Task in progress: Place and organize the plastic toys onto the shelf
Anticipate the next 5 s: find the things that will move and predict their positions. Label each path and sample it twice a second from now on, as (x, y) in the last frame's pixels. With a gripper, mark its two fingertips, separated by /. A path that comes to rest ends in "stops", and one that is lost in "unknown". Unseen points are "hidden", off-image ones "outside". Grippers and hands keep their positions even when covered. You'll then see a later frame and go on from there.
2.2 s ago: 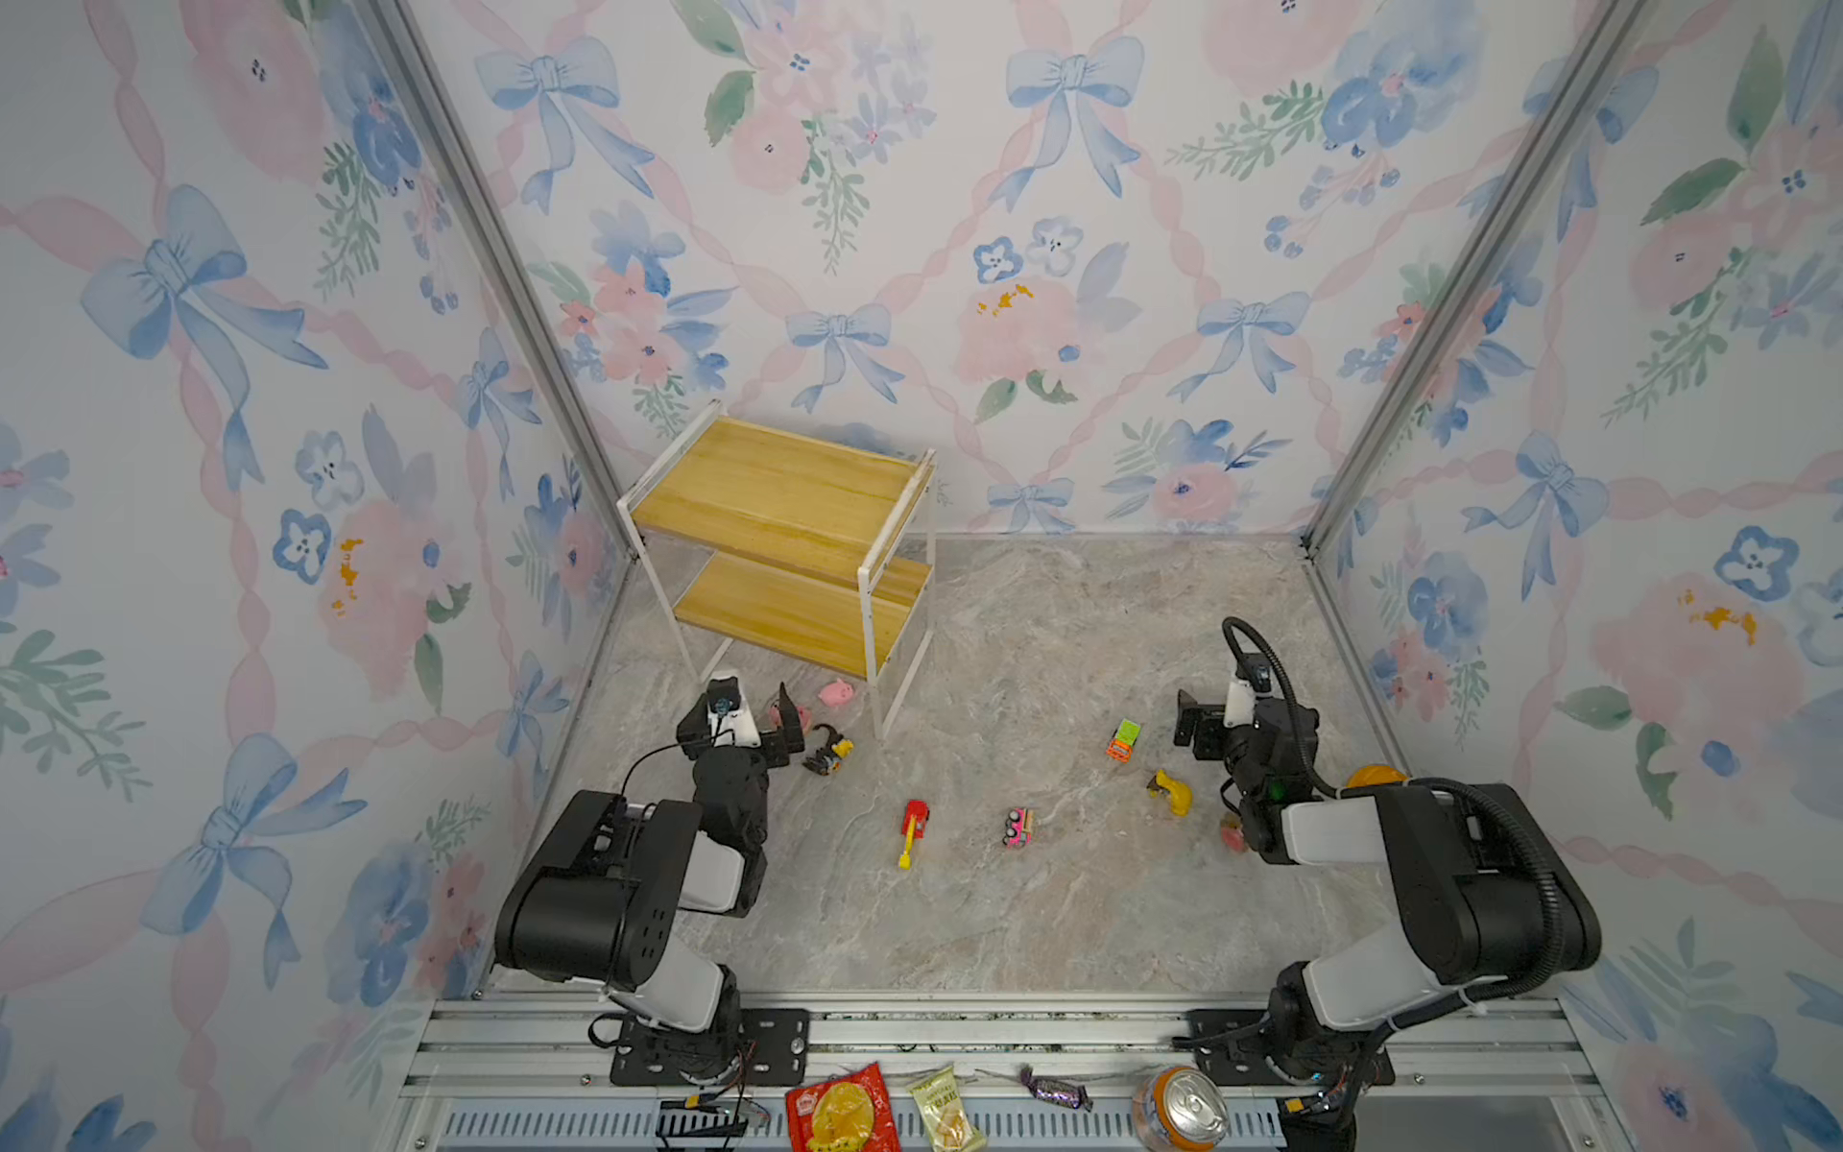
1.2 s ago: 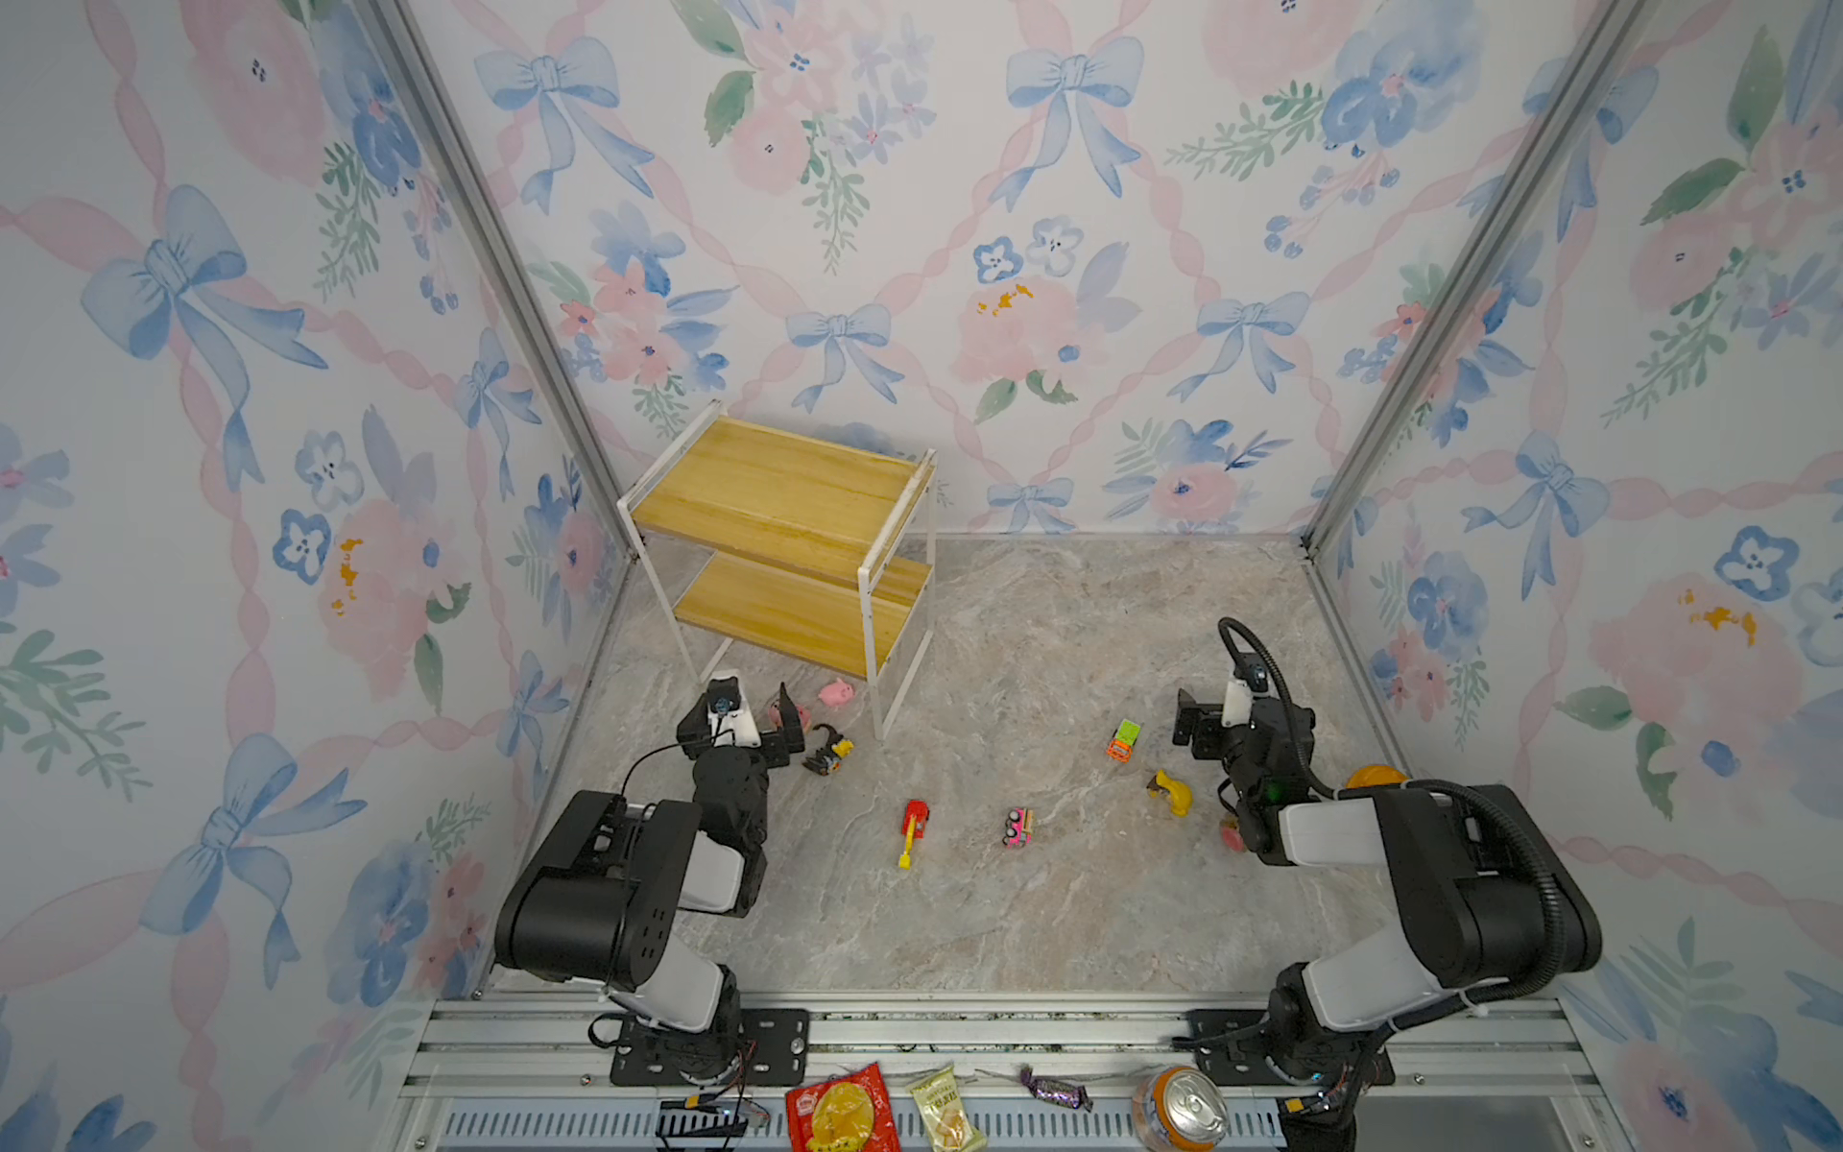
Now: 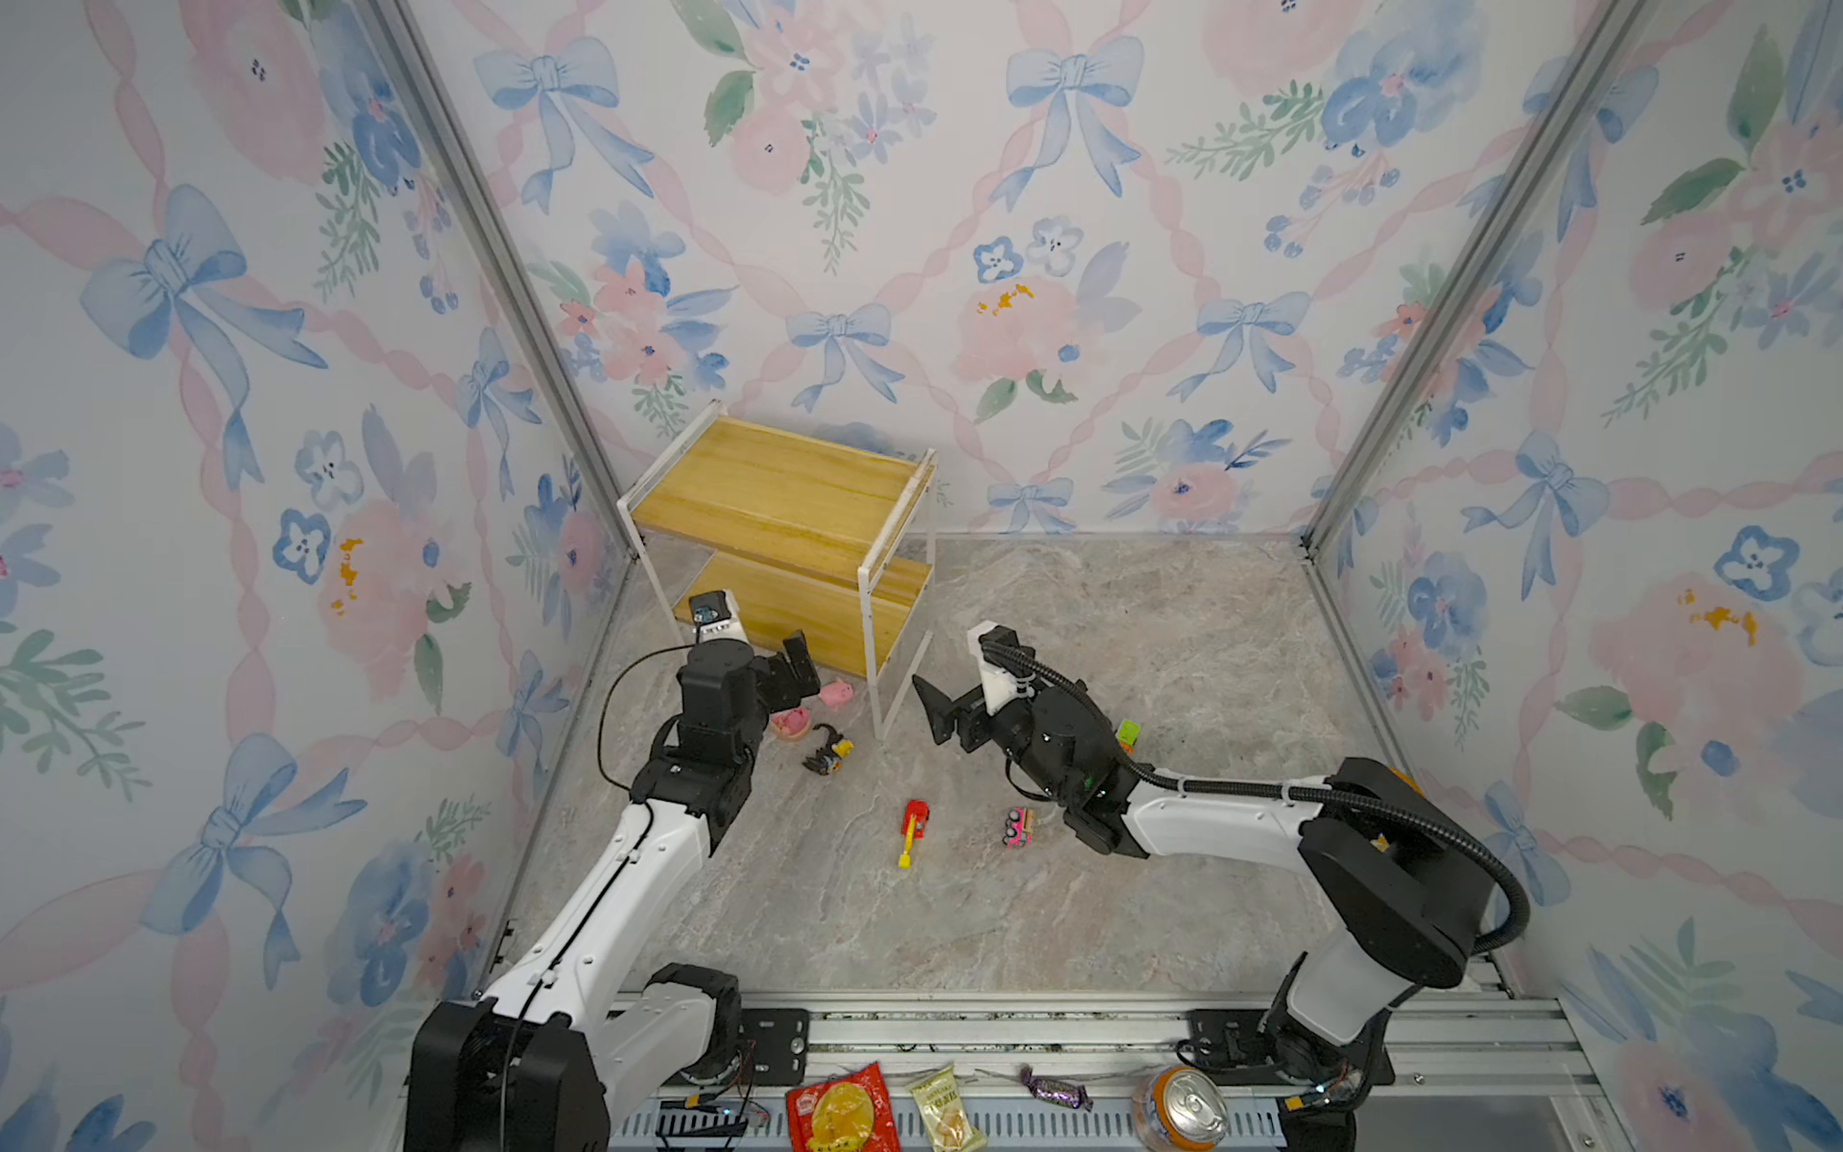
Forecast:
wooden shelf with white frame: (786, 559) (786, 559) (806, 547) (863, 529) (905, 525) stops
red and yellow toy shovel: (913, 829) (913, 829) (913, 829) (913, 829) (913, 829) (913, 829) (913, 829) hidden hidden hidden (942, 804)
robot's left gripper: (726, 655)/(800, 636) (742, 676)/(810, 655) (743, 682)/(811, 661) (766, 685)/(833, 667) (800, 696)/(871, 688) (857, 731)/(927, 740) (874, 797)/(929, 808) (895, 813)/(941, 820) (901, 819)/(939, 824) (931, 797)/(955, 796) (943, 739)/(984, 730)
robot's right gripper: (914, 679)/(976, 642) (846, 650)/(913, 616) (884, 609)/(955, 589) (974, 557)/(1044, 547) (1030, 536)/(1099, 530) (1029, 645)/(1101, 635) (1049, 714)/(1117, 704) (1063, 735)/(1128, 723) (1090, 753)/(1156, 740) (1088, 760)/(1154, 747) (1048, 780)/(1112, 761)

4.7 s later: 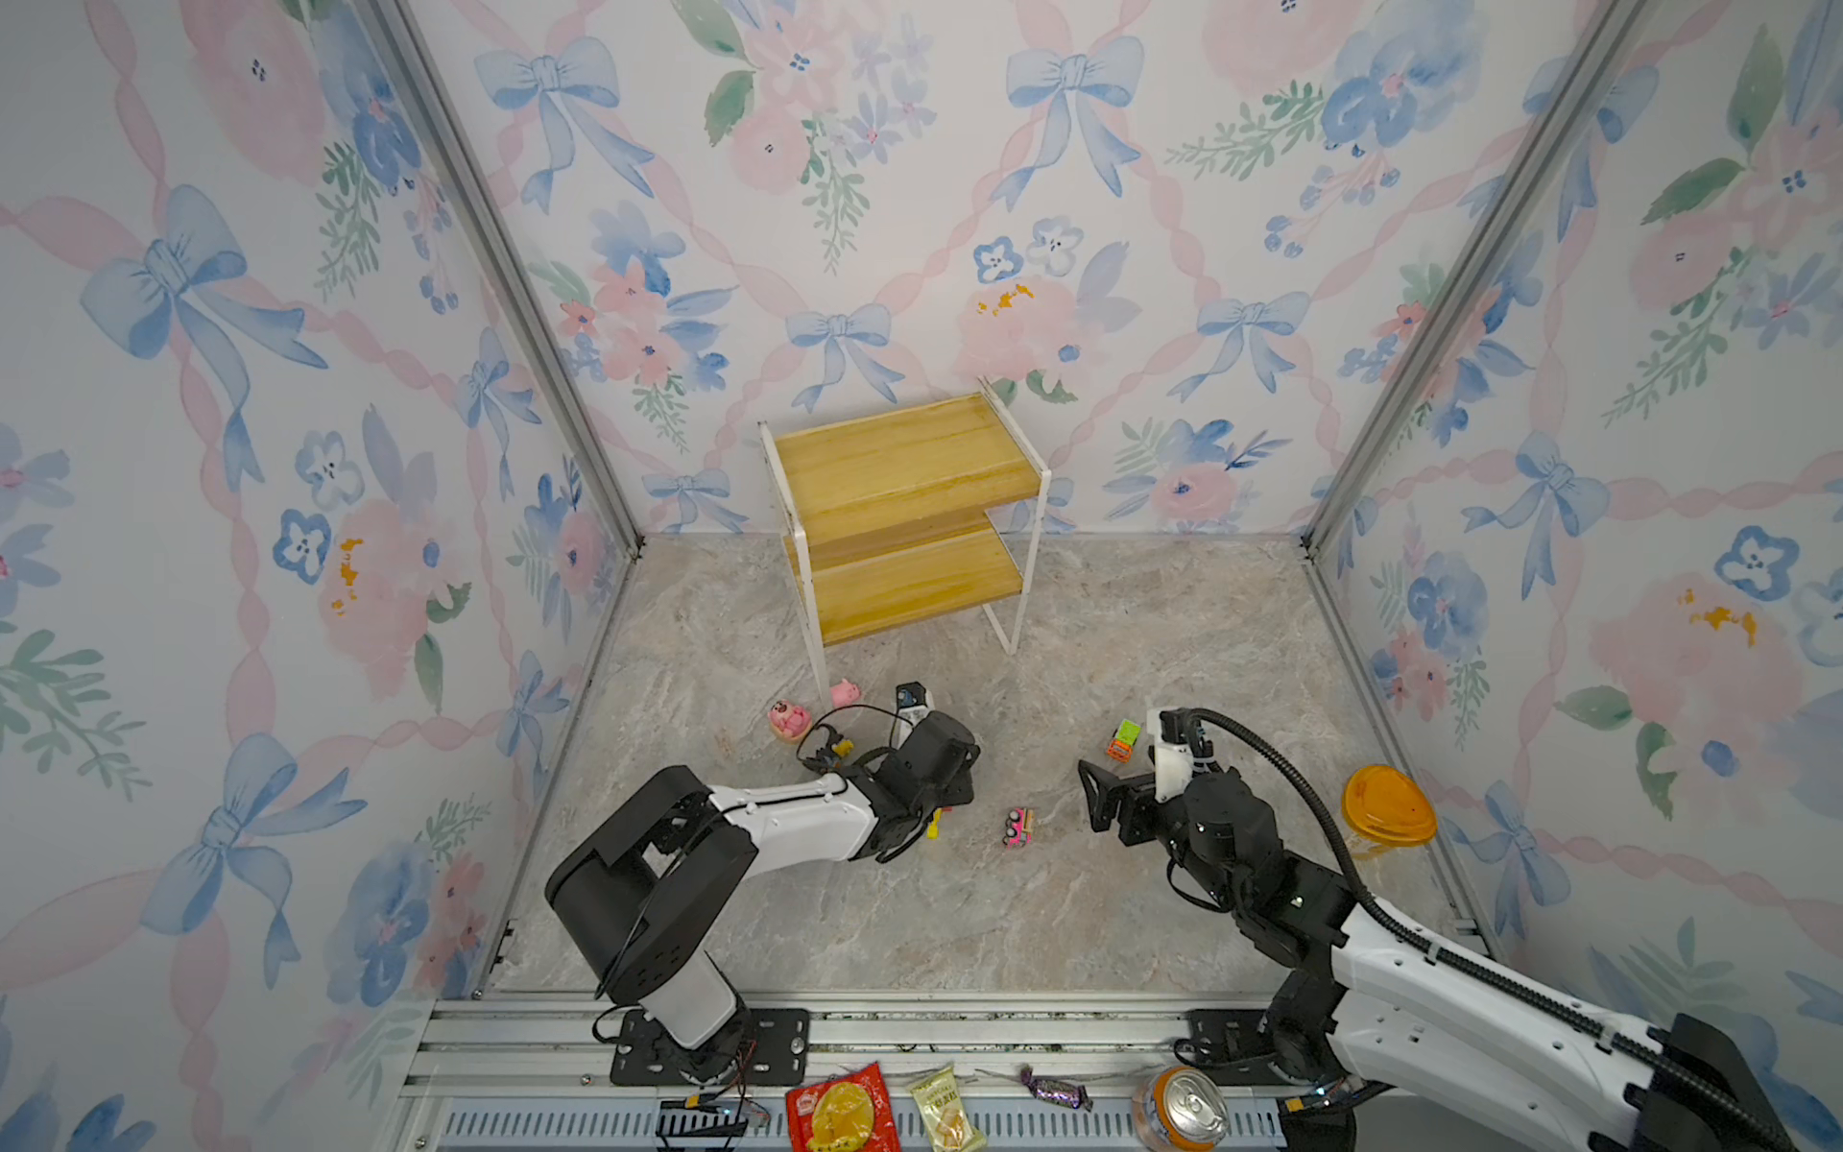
red and yellow toy shovel: (942, 804) (942, 804) (942, 804) (942, 804) hidden hidden hidden hidden (939, 746) (939, 686) (966, 625)
robot's left gripper: (936, 766)/(962, 762) (899, 722)/(953, 713) (810, 726)/(861, 709) (799, 724)/(849, 706) (791, 724)/(840, 706) (783, 724)/(832, 704) (783, 724)/(832, 705) (779, 724)/(828, 703) (793, 718)/(845, 703) (787, 717)/(845, 708) (777, 721)/(835, 708)
robot's right gripper: (1080, 766)/(1146, 752) (984, 787)/(1049, 765) (912, 780)/(975, 778) (926, 791)/(974, 794) (921, 794)/(962, 799) (928, 795)/(964, 800) (930, 787)/(957, 790) (934, 783)/(955, 784) (936, 743)/(954, 736) (921, 675)/(939, 665) (955, 610)/(973, 603)

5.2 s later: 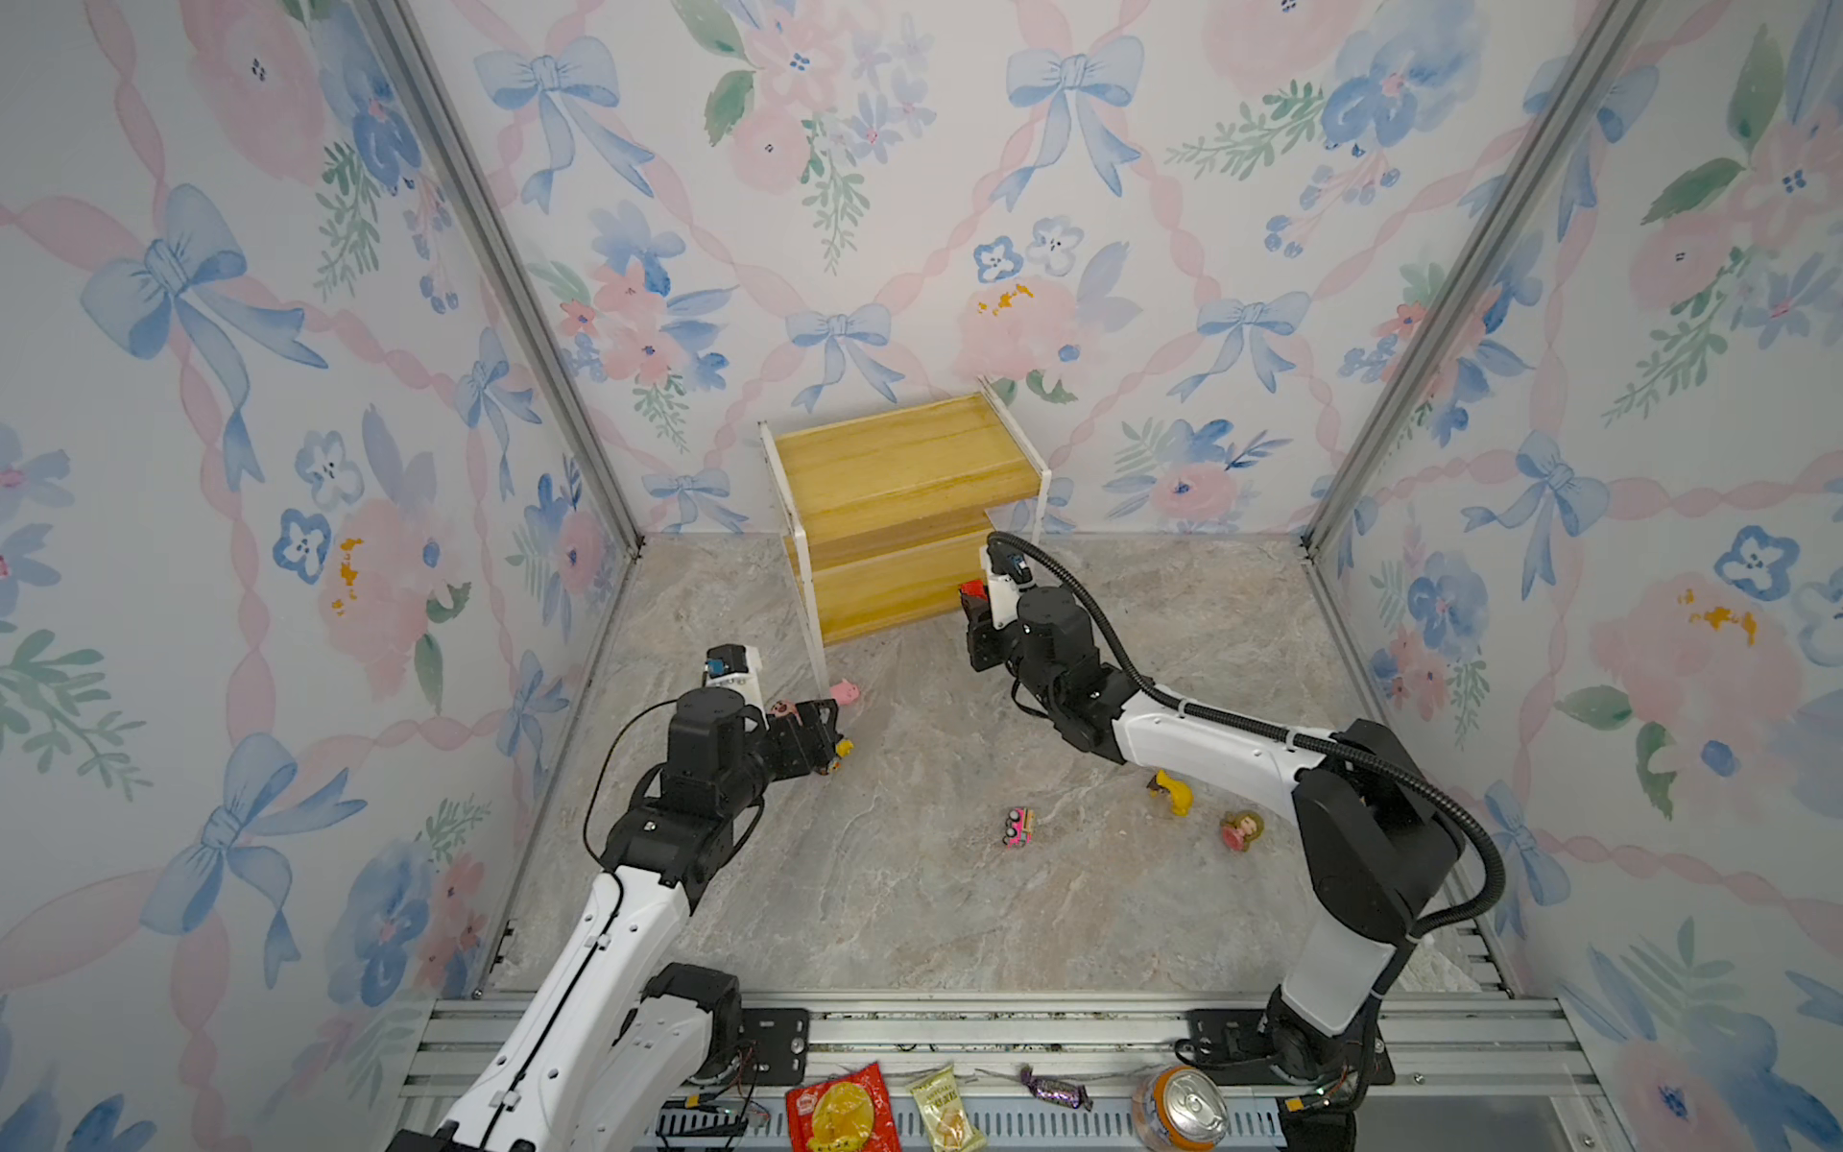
robot's right gripper: (964, 597)/(982, 591) (960, 581)/(978, 577) (956, 574)/(975, 569) (951, 571)/(974, 566) (941, 566)/(979, 558) (950, 567)/(994, 556) (963, 598)/(994, 589) (965, 589)/(988, 582) (965, 593)/(983, 588) (965, 578)/(975, 575) (966, 572)/(976, 569)

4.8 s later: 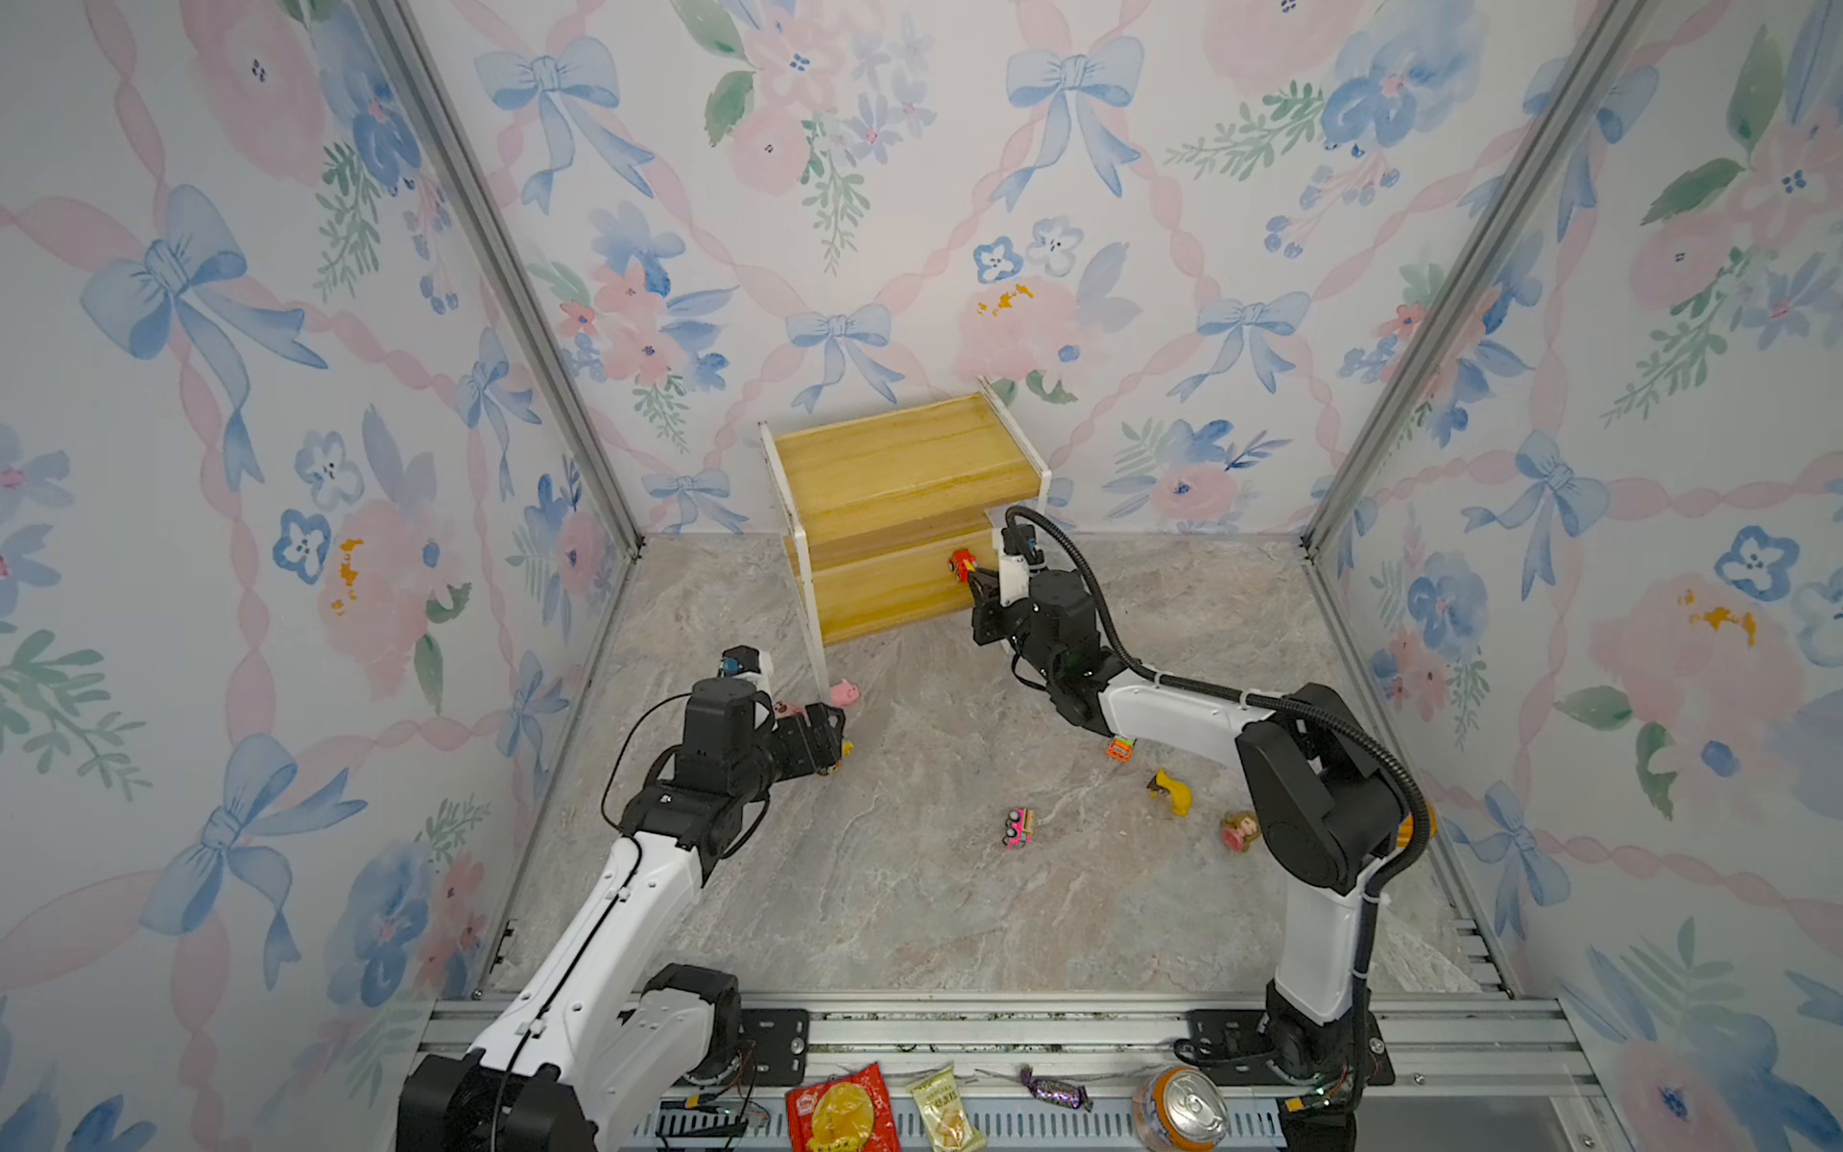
robot's left gripper: (782, 732)/(841, 716) (782, 731)/(841, 715) (780, 731)/(840, 715) (774, 730)/(838, 714) (810, 731)/(875, 729) (868, 749)/(939, 759) stops
robot's right gripper: (970, 574)/(979, 571) (969, 566)/(980, 563) (961, 564)/(996, 554) (981, 645)/(1025, 634) (1102, 711)/(1151, 721) (1102, 728)/(1151, 743) (1094, 729)/(1140, 748) (1101, 727)/(1145, 746) (1114, 735)/(1146, 750) (1112, 736)/(1130, 744) (1093, 706)/(1112, 708)

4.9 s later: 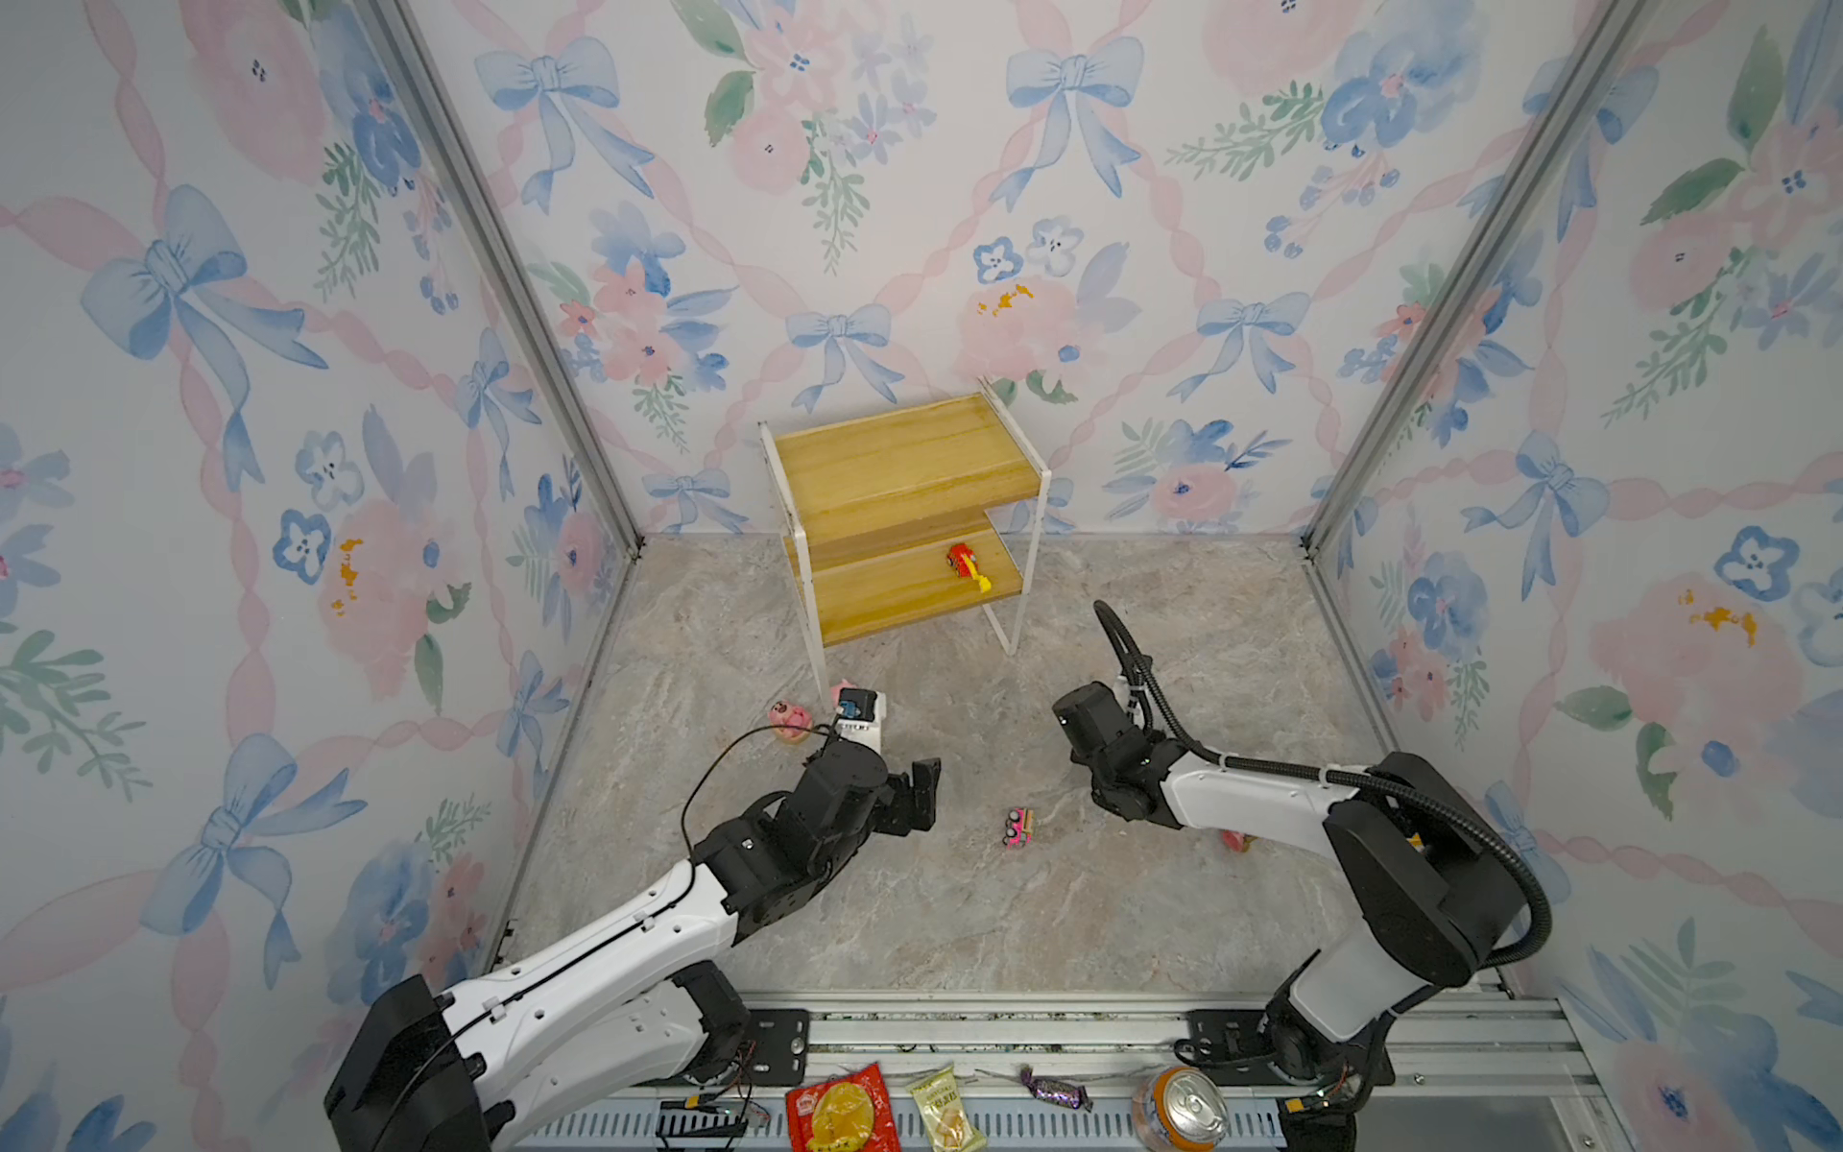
green and orange toy truck: hidden (1042, 665) (979, 633) (943, 603) (941, 582) stops
robot's left gripper: (868, 756)/(938, 765) (848, 738)/(921, 744) (815, 714)/(890, 726) (811, 705)/(882, 715) (807, 701)/(878, 708) (806, 698)/(875, 704) (804, 698)/(873, 703) (801, 699)/(870, 703) (796, 699)/(867, 703) (812, 709)/(883, 716) (919, 769)/(985, 796)
robot's right gripper: (1107, 718)/(1126, 723) (1029, 674)/(1047, 669) (941, 640)/(958, 633) (929, 604)/(946, 598) (931, 590)/(948, 586) (925, 578)/(942, 574) (920, 575)/(943, 569) (912, 573)/(947, 564) (926, 594)/(974, 579) (995, 697)/(1049, 683) (1066, 764)/(1118, 770)

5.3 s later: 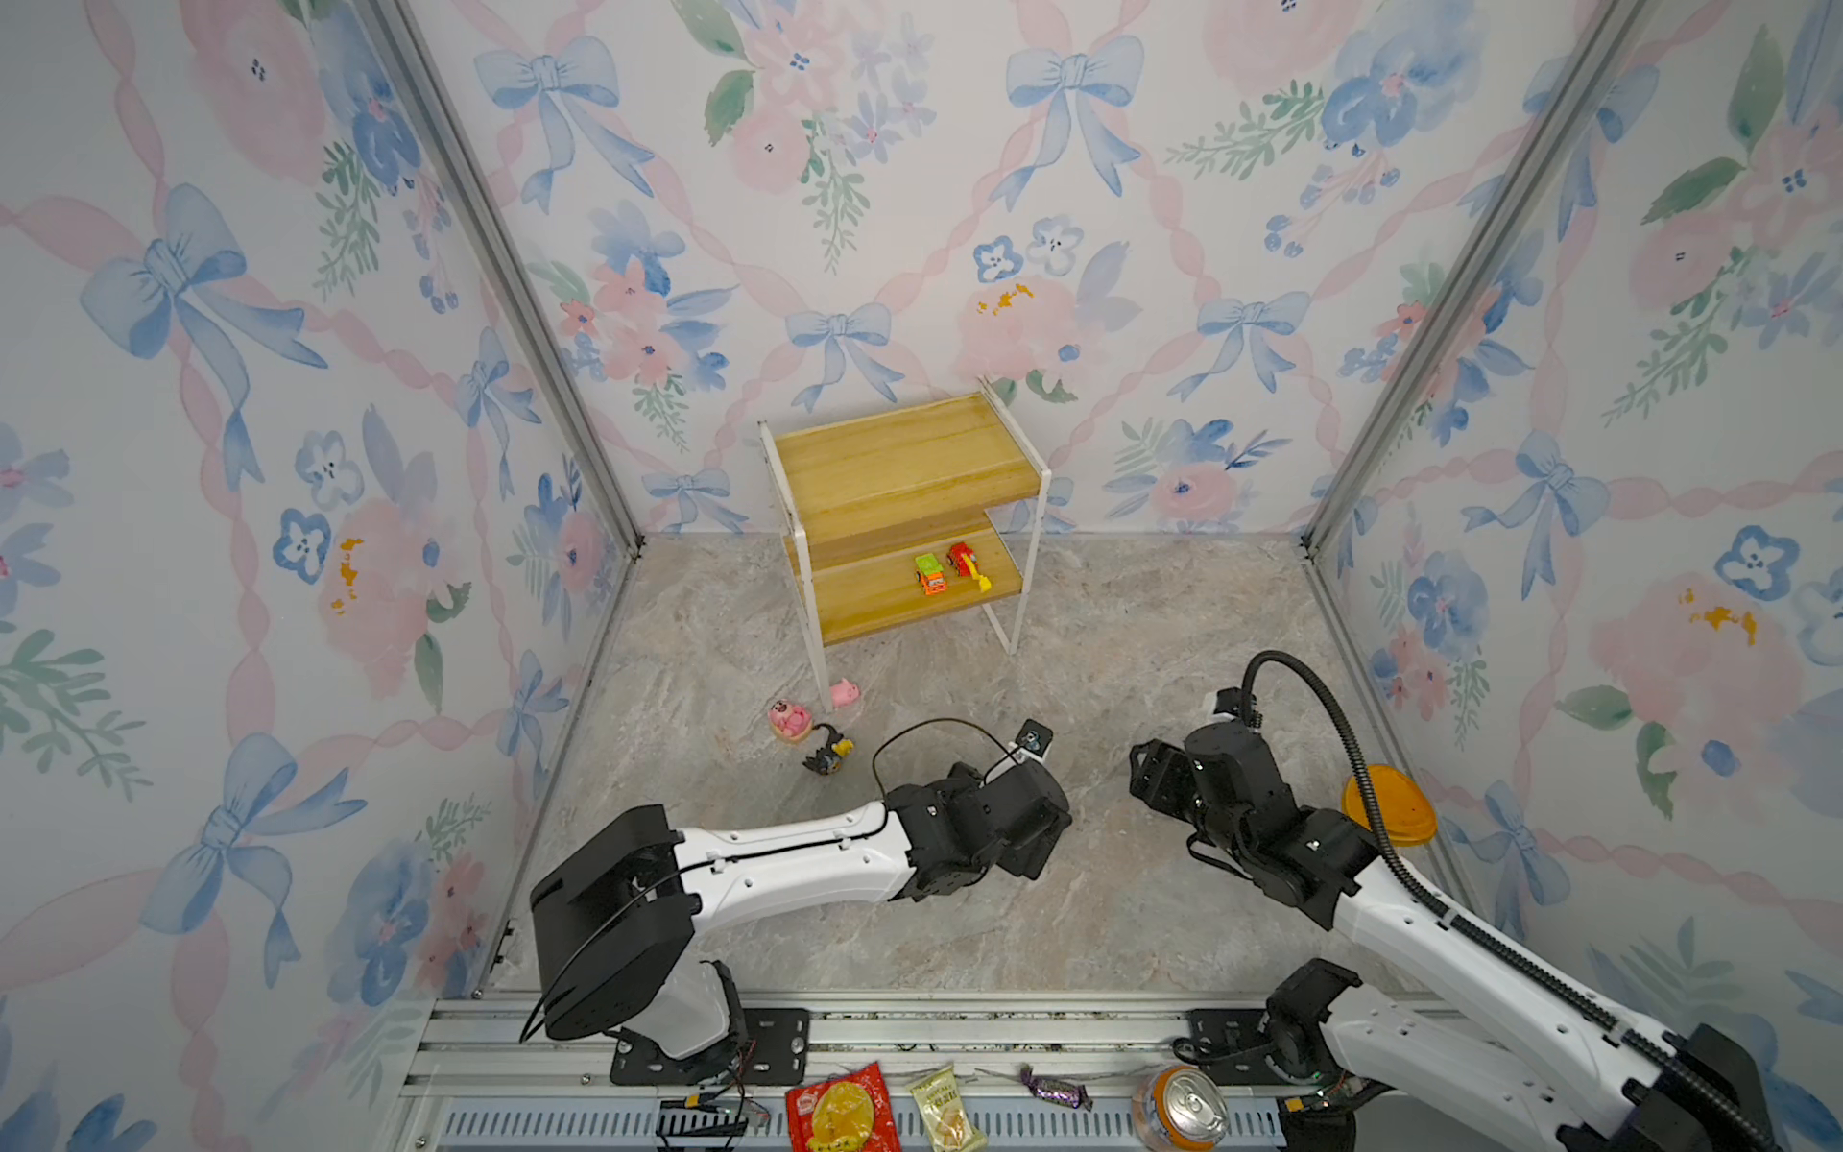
robot's left gripper: (981, 786)/(1044, 823) (1004, 798)/(1057, 833) (1007, 811)/(1049, 839) (1006, 811)/(1034, 826) (1016, 801)/(1041, 809) (962, 764)/(999, 769) (937, 766)/(979, 771) (932, 760)/(975, 764) stops
robot's right gripper: (1133, 753)/(1182, 772) (1149, 771)/(1199, 792) (1155, 774)/(1204, 796) (1151, 770)/(1198, 792) (1138, 772)/(1185, 791) (1039, 840)/(1089, 823) (1014, 858)/(1057, 823) (1007, 860)/(1044, 825) (1007, 849)/(1036, 821) (1006, 836)/(1028, 816) (1024, 841)/(1048, 824)

